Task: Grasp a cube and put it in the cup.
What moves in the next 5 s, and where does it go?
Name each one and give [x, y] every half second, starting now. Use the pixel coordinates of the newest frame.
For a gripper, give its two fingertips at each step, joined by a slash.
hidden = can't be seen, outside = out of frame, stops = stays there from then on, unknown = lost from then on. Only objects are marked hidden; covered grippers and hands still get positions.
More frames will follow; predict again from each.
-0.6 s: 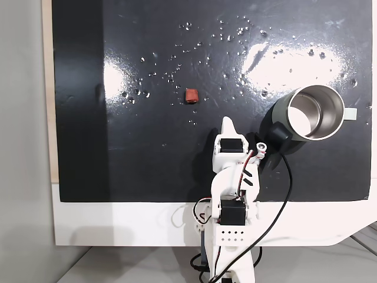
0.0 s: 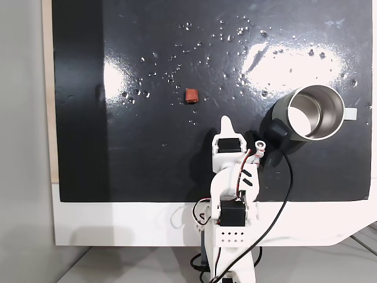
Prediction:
gripper: [228, 118]/[228, 118] [222, 107]/[222, 107] [198, 90]/[198, 90] [174, 102]/[174, 102] [185, 96]/[185, 91] [189, 97]/[187, 74] [195, 101]/[194, 79] [196, 106]/[194, 84] [196, 107]/[194, 86] [192, 107]/[190, 90] [192, 108]/[191, 100]

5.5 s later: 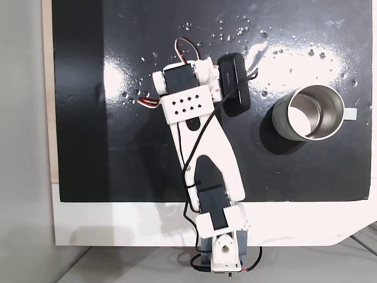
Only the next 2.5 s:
small red cube: hidden hidden hidden hidden [331, 118] [306, 120]
gripper: [188, 97]/[187, 89] [189, 80]/[188, 71] [255, 74]/[258, 64] [319, 103]/[324, 94] [327, 128]/[330, 120] [324, 127]/[331, 112]

